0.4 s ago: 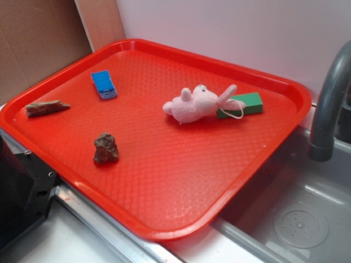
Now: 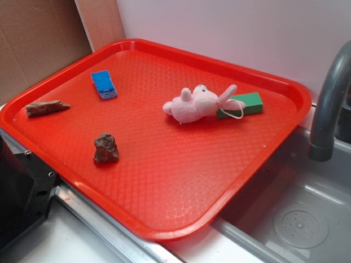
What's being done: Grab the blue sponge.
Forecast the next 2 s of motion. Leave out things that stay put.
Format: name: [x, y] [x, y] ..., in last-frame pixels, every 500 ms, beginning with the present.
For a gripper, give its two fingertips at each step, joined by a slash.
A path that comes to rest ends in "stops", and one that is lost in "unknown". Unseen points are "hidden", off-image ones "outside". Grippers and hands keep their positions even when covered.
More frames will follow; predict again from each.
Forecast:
robot's right gripper: outside [27, 47]/[63, 41] [65, 73]/[104, 64] [87, 91]/[123, 86] [80, 90]/[106, 89]

